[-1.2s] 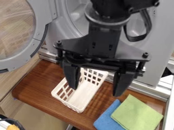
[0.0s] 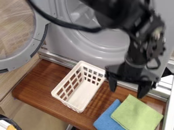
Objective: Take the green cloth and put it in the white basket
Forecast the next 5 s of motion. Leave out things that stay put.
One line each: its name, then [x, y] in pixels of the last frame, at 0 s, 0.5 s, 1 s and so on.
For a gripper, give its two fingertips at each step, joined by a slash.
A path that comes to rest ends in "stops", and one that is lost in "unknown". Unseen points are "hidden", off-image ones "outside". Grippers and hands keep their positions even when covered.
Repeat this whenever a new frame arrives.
green cloth: [137, 115] [137, 115] [137, 115] [137, 116] [139, 116] [143, 108] [138, 99] [116, 87] [94, 78] [86, 80] [83, 85]
black robot gripper: [113, 91]/[139, 98] [119, 98]/[143, 106] [126, 105]/[147, 114] [130, 109]/[145, 116] [135, 112]/[141, 115] [141, 100]/[147, 103] [136, 90]/[143, 93] [114, 77]/[121, 79] [91, 68]/[98, 70] [83, 72]/[89, 73] [81, 78]/[87, 80]

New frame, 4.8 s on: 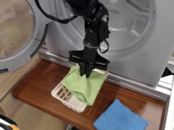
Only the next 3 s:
green cloth: [84, 84] [82, 87] [80, 90] [79, 91] [80, 90] stops
black robot gripper: [82, 76]/[88, 78] [80, 82]/[86, 83] [78, 86]/[83, 88] [75, 84]/[85, 86] [67, 70]/[88, 72] [67, 62]/[90, 64] [67, 51]/[93, 53]

